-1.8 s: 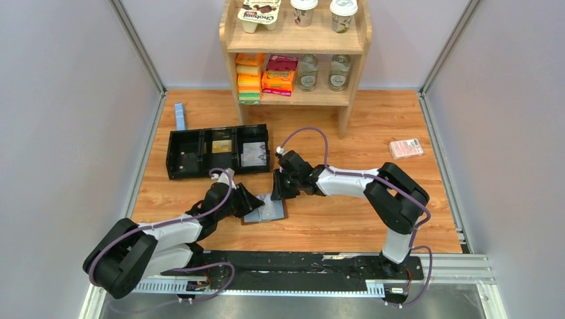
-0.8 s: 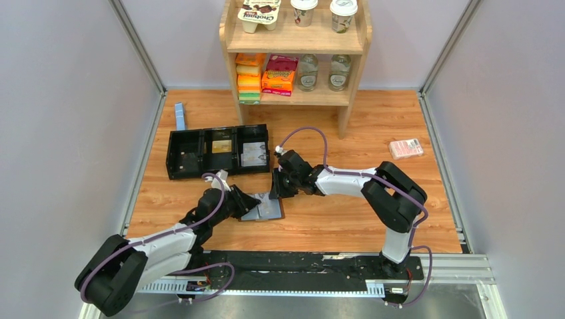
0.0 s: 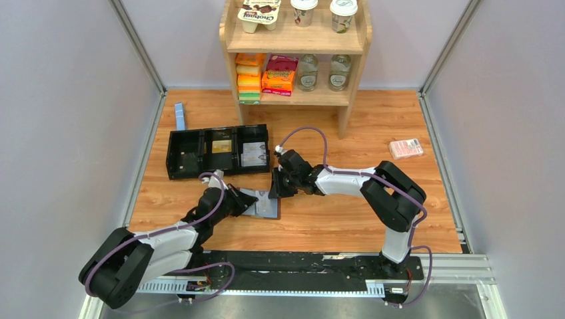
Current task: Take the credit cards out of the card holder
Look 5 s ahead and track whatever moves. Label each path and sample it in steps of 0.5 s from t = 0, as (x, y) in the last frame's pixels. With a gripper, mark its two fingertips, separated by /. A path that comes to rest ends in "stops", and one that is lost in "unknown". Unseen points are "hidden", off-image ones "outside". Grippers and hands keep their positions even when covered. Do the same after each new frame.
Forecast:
first silver credit card: (263, 204) (257, 203) (255, 205) (255, 206) (255, 207) (254, 207) (249, 204) (246, 204) (248, 200) (258, 193) (268, 190)
robot's left gripper: (257, 198)/(257, 198) (251, 196)/(251, 196) (248, 202)/(248, 202) (248, 202)/(248, 202) (245, 205)/(250, 201) (251, 202)/(252, 201) (246, 200)/(246, 200) (239, 203)/(239, 203) (241, 196)/(241, 196) (258, 186)/(258, 186) (271, 184)/(271, 184)
robot's right gripper: (270, 197)/(273, 197) (271, 195)/(273, 195) (272, 196)/(276, 195) (261, 200)/(264, 199) (262, 201)/(264, 200) (263, 200)/(265, 200) (265, 197)/(268, 197) (268, 195)/(271, 195) (271, 193)/(279, 191) (271, 180)/(279, 170) (274, 185)/(275, 182)

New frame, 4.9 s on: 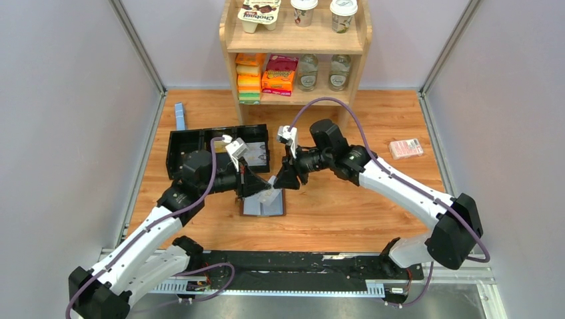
first silver credit card: (268, 193) (265, 170) (259, 153) (253, 154) stops
robot's left gripper: (270, 185)/(270, 185) (247, 166)/(258, 174) (176, 170)/(197, 168) (181, 174)/(202, 172) (224, 178)/(238, 178) (237, 192)/(251, 191) (235, 203)/(243, 202) (240, 207)/(242, 207) (238, 194)/(245, 193) (256, 189)/(258, 189) (251, 203)/(252, 203)
robot's right gripper: (274, 185)/(276, 178) (272, 175)/(272, 175) (267, 151)/(267, 151) (252, 157)/(253, 157) (262, 155)/(277, 153) (275, 189)/(290, 185) (267, 203)/(279, 199) (268, 199)/(282, 194) (270, 195)/(284, 191) stops

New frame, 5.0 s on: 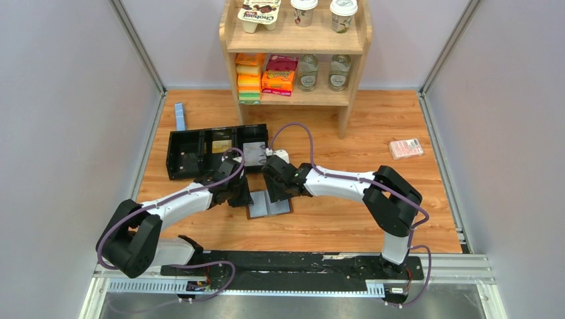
robot's left gripper: (251, 203)/(252, 203) (252, 202)/(253, 202) (252, 202)/(253, 202) (247, 204)/(248, 204) (239, 195)/(240, 194) (258, 187)/(260, 186) (261, 196)/(266, 194) stops
robot's right gripper: (273, 197)/(285, 193) (271, 198)/(283, 194) (263, 202)/(274, 198) (251, 207)/(261, 203) (254, 207)/(259, 205) (275, 183)/(280, 182) (280, 191)/(283, 190) (279, 197)/(280, 197) stops

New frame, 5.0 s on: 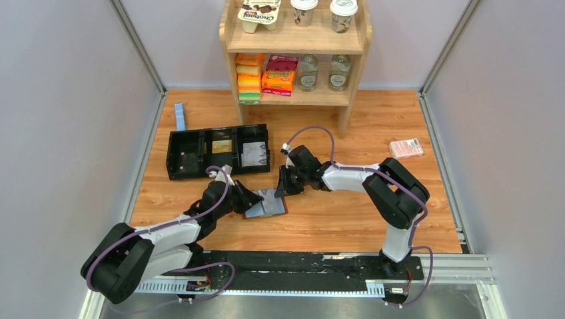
second silver credit card: (269, 201) (268, 201) (261, 202) (255, 208) (258, 208) (258, 209) (258, 209) (250, 206) (245, 195) (256, 195) (262, 191)
robot's left gripper: (262, 197)/(262, 197) (261, 198)/(261, 198) (253, 199)/(253, 199) (247, 209)/(247, 209) (250, 205)/(250, 205) (252, 206)/(252, 206) (255, 205)/(256, 204) (247, 202)/(247, 202) (243, 191)/(243, 191) (258, 193)/(258, 193) (263, 188)/(263, 189)
robot's right gripper: (275, 196)/(277, 195) (275, 195)/(276, 195) (274, 196)/(276, 196) (281, 198)/(285, 197) (269, 201)/(274, 198) (265, 207)/(268, 206) (265, 207)/(267, 206) (264, 206)/(267, 206) (264, 198)/(273, 193) (270, 189)/(277, 171) (269, 188)/(269, 188)

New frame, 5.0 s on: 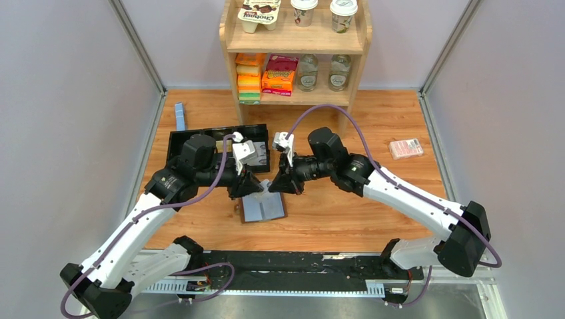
second silver credit card: (262, 190) (260, 158) (248, 157) (250, 155) (254, 154) stops
robot's left gripper: (262, 185)/(263, 189) (204, 161)/(226, 168) (185, 169)/(209, 169) (204, 172)/(226, 175) (228, 184)/(245, 185) (241, 202)/(254, 201) (245, 210)/(250, 209) (247, 212)/(250, 211) (248, 212)/(251, 211) (249, 212)/(253, 211) (239, 207)/(244, 205)
robot's right gripper: (269, 188)/(269, 188) (263, 158)/(263, 158) (253, 156)/(253, 156) (253, 152)/(257, 152) (272, 154)/(281, 152) (276, 192)/(284, 190) (274, 203)/(281, 200) (271, 204)/(278, 201) (270, 205)/(277, 202) (260, 208)/(266, 206) (246, 212)/(253, 208)

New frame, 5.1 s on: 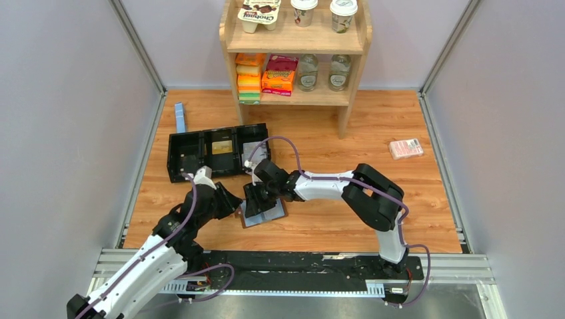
third silver credit card: (270, 208) (269, 207) (269, 207) (269, 207) (268, 208) (267, 207) (266, 206) (262, 205) (256, 207) (254, 210) (255, 211)
robot's left gripper: (237, 202)/(241, 200) (244, 199)/(250, 196) (255, 199)/(262, 195) (255, 208)/(262, 203) (259, 206)/(264, 202) (260, 204)/(262, 202) (260, 202)/(261, 201) (257, 201)/(257, 201) (249, 206)/(249, 206) (249, 210)/(251, 208) (248, 211)/(255, 205)
robot's right gripper: (246, 215)/(254, 212) (253, 195)/(261, 192) (269, 197)/(273, 196) (272, 201)/(276, 200) (270, 202)/(273, 201) stops

